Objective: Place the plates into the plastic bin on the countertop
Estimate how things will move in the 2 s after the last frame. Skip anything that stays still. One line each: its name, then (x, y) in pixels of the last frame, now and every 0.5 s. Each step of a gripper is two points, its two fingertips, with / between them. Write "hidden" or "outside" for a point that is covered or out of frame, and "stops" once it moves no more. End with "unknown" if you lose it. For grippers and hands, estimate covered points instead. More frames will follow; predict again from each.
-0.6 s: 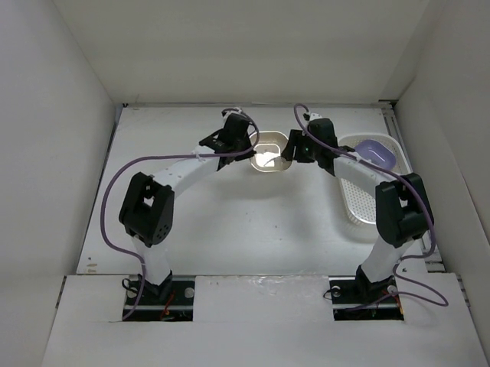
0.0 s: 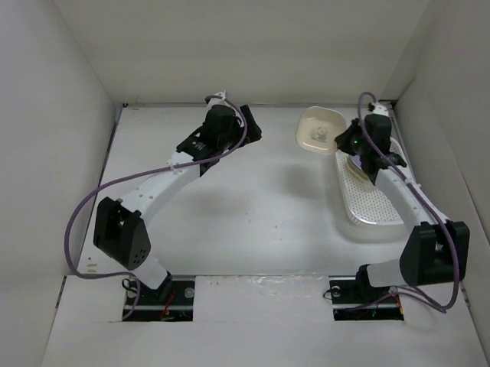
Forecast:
cream square plate: (321, 130) (374, 144) (373, 148) (371, 152) (371, 154)
robot's left gripper: (234, 139)/(260, 130) (227, 156)/(253, 150) (227, 158)/(253, 153) (203, 158)/(231, 149) (124, 186)/(149, 171)
robot's right gripper: (336, 139)/(336, 139) (386, 159)/(386, 159) (380, 150)/(394, 168) (333, 127)/(360, 136) (324, 180)/(353, 175)

